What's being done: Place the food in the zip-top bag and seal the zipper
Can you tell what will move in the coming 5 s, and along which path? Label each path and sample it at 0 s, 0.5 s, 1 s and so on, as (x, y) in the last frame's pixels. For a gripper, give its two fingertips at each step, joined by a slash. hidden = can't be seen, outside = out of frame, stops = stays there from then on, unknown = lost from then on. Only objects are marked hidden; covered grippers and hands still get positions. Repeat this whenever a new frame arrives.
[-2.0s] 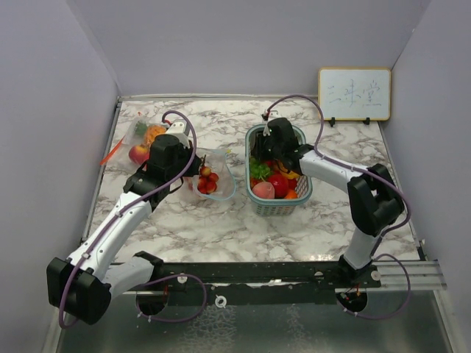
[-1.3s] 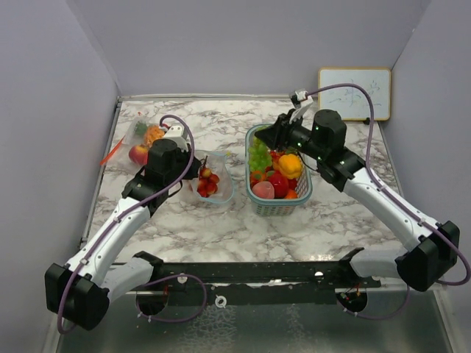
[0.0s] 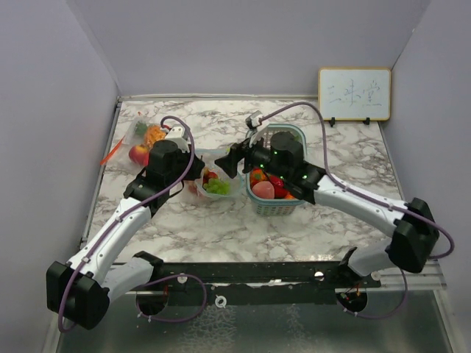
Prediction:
green grape bunch: (217, 187) (218, 190) (217, 192) (217, 192) (217, 192) (217, 192) (217, 194) (216, 197) stops
leafy bunch of small red fruit: (294, 142) hidden hidden hidden (269, 146) (268, 155) (239, 169) (221, 185) (217, 189) (218, 194) (218, 198)
robot's right gripper: (217, 159)/(234, 146) (260, 142)/(283, 140) (271, 141)/(294, 139) (275, 147)/(292, 144) (280, 146)/(286, 145) (260, 135)/(265, 132) (223, 158)/(225, 154) (211, 170)/(214, 167) (206, 175)/(210, 169) (213, 177)/(228, 159) (223, 194)/(233, 180)

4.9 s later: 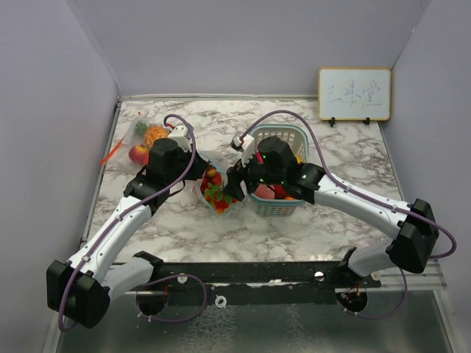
red-yellow lychee bunch: (210, 179) (211, 180) (212, 180) (213, 182) (213, 185) (216, 189) (215, 192) (208, 189) (205, 187) (206, 185) (207, 183)
leafy bunch of small red fruit: (219, 198) (218, 197) (217, 195) (214, 194) (210, 193) (207, 191) (210, 189) (219, 188) stops
robot's right gripper: (222, 191)/(234, 177) (220, 200)/(228, 187) (226, 193)/(227, 192) (217, 195)/(217, 194) (216, 192)/(217, 191) (209, 187)/(210, 185) (215, 177)/(218, 175) (226, 170)/(230, 167) (213, 180)/(225, 167) (214, 180)/(227, 168) (223, 175)/(224, 174)

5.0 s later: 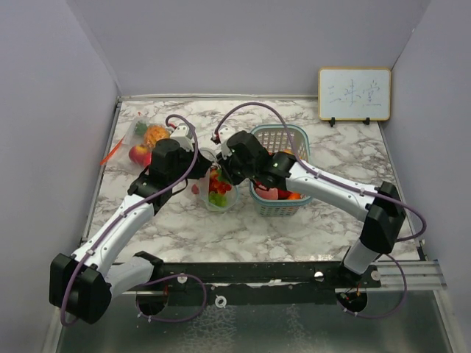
red-yellow lychee bunch: (207, 183) (215, 185) (222, 188) (223, 188) (224, 188) (223, 188) (222, 188) (217, 184) (212, 179) stops
leafy bunch of small red fruit: (220, 185) (222, 192) (224, 199) (224, 199) (224, 199) (222, 199) (220, 199) (218, 199) stops
robot's left gripper: (212, 162)/(212, 162) (212, 162)/(212, 162) (212, 162)/(212, 162) (212, 162)/(212, 162) (212, 162)/(212, 162) (212, 163)/(212, 163) (212, 163)/(212, 163) (210, 163)/(210, 163) (205, 164)/(205, 164) stops
robot's right gripper: (223, 174)/(225, 173) (220, 174)/(223, 171) (210, 183)/(213, 178) (211, 193)/(218, 178) (214, 190)/(215, 187) (207, 176)/(207, 175) (213, 184)/(213, 183) (216, 175)/(230, 161) (251, 156)/(272, 148) (262, 192)/(278, 184) (258, 173)/(278, 166)

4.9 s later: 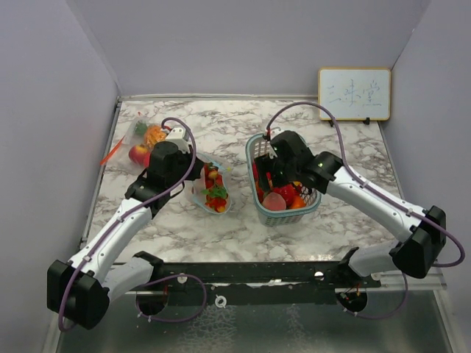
clear zip-top bag with blue zipper: (211, 184) (213, 183) (213, 182) (213, 178) (214, 173) (214, 170) (207, 169) (200, 168) (197, 168) (198, 167) (205, 161)
green grape bunch: (216, 199) (217, 197) (217, 197) (217, 194) (218, 188) (218, 184) (213, 183) (206, 183) (203, 182) (205, 181) (207, 177)
red-yellow lychee bunch: (210, 177) (211, 177) (211, 176) (212, 172) (212, 167) (210, 163) (204, 162) (197, 161) (194, 161) (195, 161) (203, 155)
leafy bunch of small red fruit: (216, 199) (217, 197) (218, 196) (218, 192) (218, 187) (218, 182) (213, 181) (207, 180) (204, 180) (205, 179) (209, 176)
red cherry sprig with green leaves: (265, 185) (267, 185) (267, 185) (267, 185) (262, 185) (261, 173) (262, 169) (263, 168) (259, 152) (254, 144) (234, 148)
light blue plastic fruit basket: (282, 179) (282, 179) (283, 179) (283, 179) (280, 180) (274, 170) stops
robot's left gripper: (203, 162)/(203, 162) (205, 160)/(205, 160) (206, 160)/(206, 160) (207, 155)/(207, 155) (207, 150)/(207, 150) (201, 147)/(201, 147) (194, 145)/(194, 145) (188, 144)/(188, 144) (188, 144)/(188, 144) (189, 144)/(189, 144) (201, 137)/(201, 137)
robot's right gripper: (260, 183)/(279, 175) (274, 173)/(295, 168) (272, 168)/(292, 163) (277, 185)/(297, 180) (274, 206)/(291, 201) (267, 169)/(287, 163) (253, 160)/(270, 155) (257, 181)/(269, 177) (261, 161)/(262, 161) (260, 137)/(261, 137) (235, 140)/(235, 139)

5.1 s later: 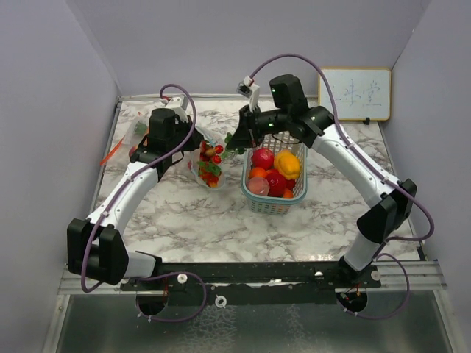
clear zip-top bag with blue zipper: (207, 159) (208, 164) (209, 169) (213, 172) (212, 177) (212, 179) (214, 179) (216, 179) (217, 179) (216, 175) (214, 171)
green grape bunch: (208, 175) (209, 181) (209, 186) (213, 191) (218, 195) (220, 196) (220, 196) (222, 195) (222, 195) (226, 187) (230, 179)
red-yellow lychee bunch: (206, 153) (207, 158) (208, 165) (205, 176) (203, 184) (203, 187) (205, 186) (206, 185) (206, 185) (205, 178) (205, 170)
leafy bunch of small red fruit: (210, 174) (209, 180) (210, 185) (215, 183) (219, 183) (220, 184) (221, 186) (223, 187) (224, 187) (219, 185) (212, 182)
red cherry sprig with green leaves: (226, 150) (214, 166) (206, 180) (215, 168) (218, 174) (219, 175) (219, 176) (221, 176) (223, 176) (219, 176) (214, 176)
robot's left gripper: (203, 136)/(203, 136) (208, 144)/(208, 144) (213, 150)/(213, 150) (209, 156)/(209, 156) (207, 169)/(207, 169) (208, 166)/(208, 166) (208, 171)/(208, 171) (209, 172)/(209, 172) (210, 171)/(210, 171) (193, 153)/(214, 162) (170, 157)/(195, 174)
robot's right gripper: (228, 146)/(228, 145) (220, 175)/(221, 174) (206, 176)/(207, 175) (215, 156)/(216, 155) (206, 166)/(220, 157) (207, 149)/(223, 146) (212, 149)/(227, 149) (216, 142)/(230, 143) (217, 153)/(221, 154) (207, 119)/(208, 118) (199, 133)/(200, 131)

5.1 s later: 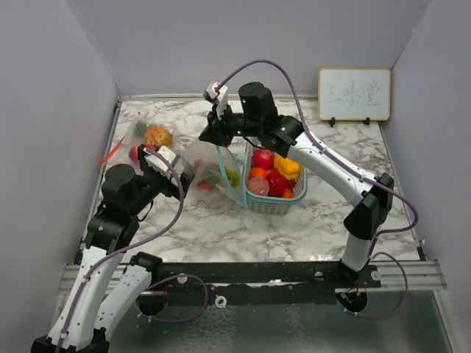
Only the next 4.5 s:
clear zip-top bag with blue zipper: (213, 171) (221, 190) (222, 193) (221, 195) (220, 194) (220, 194) stops
green grape bunch: (230, 177) (230, 194) (232, 195) (232, 195) (232, 194) stops
red-yellow lychee bunch: (205, 168) (207, 191) (208, 191) (207, 195) (205, 195) (204, 196) stops
leafy bunch of small red fruit: (211, 182) (215, 205) (214, 207) (212, 209) (211, 209) (210, 209) (209, 209) stops
red cherry sprig with green leaves: (213, 176) (220, 198) (220, 200) (220, 201) (220, 201) (219, 201) (218, 201) stops
robot's left gripper: (171, 155)/(195, 173) (198, 160)/(213, 184) (214, 172)/(216, 177) (216, 178)/(216, 178) (214, 176)/(214, 176) (214, 176)/(214, 176) (212, 175)/(212, 175) stops
robot's right gripper: (199, 138)/(200, 136) (202, 163)/(202, 161) (204, 172)/(203, 170) (216, 173)/(214, 156) (211, 172)/(210, 156) (209, 163)/(209, 161) (210, 167)/(210, 161) (210, 167)/(210, 162) (209, 168)/(208, 160) (209, 164)/(209, 163)

